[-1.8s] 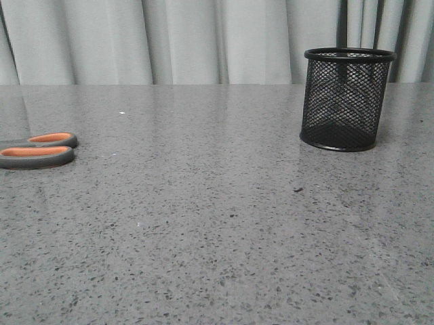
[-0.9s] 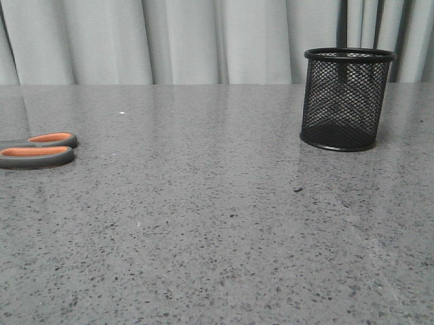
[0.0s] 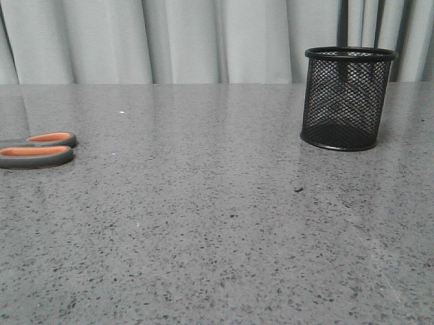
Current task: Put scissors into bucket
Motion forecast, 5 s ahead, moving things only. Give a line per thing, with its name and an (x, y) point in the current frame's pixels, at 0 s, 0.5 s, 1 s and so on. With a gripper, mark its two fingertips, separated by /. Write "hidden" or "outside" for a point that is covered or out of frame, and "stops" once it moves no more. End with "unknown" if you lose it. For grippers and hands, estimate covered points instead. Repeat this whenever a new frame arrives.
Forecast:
robot's left gripper: outside outside outside outside outside outside outside outside (17, 112)/(9, 118) outside outside

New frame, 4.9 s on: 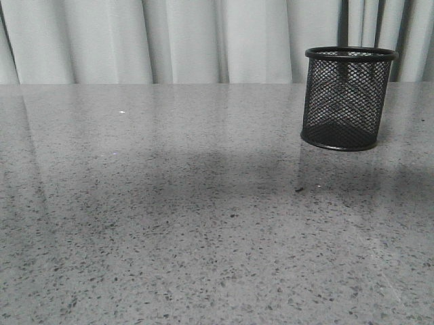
grey and orange scissors: hidden hidden hidden hidden (392, 9) (389, 24) (384, 47) (378, 58) stops

